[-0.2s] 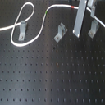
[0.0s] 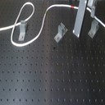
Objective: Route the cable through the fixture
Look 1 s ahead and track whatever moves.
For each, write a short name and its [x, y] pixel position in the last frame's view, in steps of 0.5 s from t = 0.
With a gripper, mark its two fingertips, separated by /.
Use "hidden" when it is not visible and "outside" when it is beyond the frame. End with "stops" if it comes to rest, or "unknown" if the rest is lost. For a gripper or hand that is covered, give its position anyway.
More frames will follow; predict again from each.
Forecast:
robot gripper: [93, 17]/[94, 15] [91, 16]/[92, 14] [86, 24]/[87, 22]

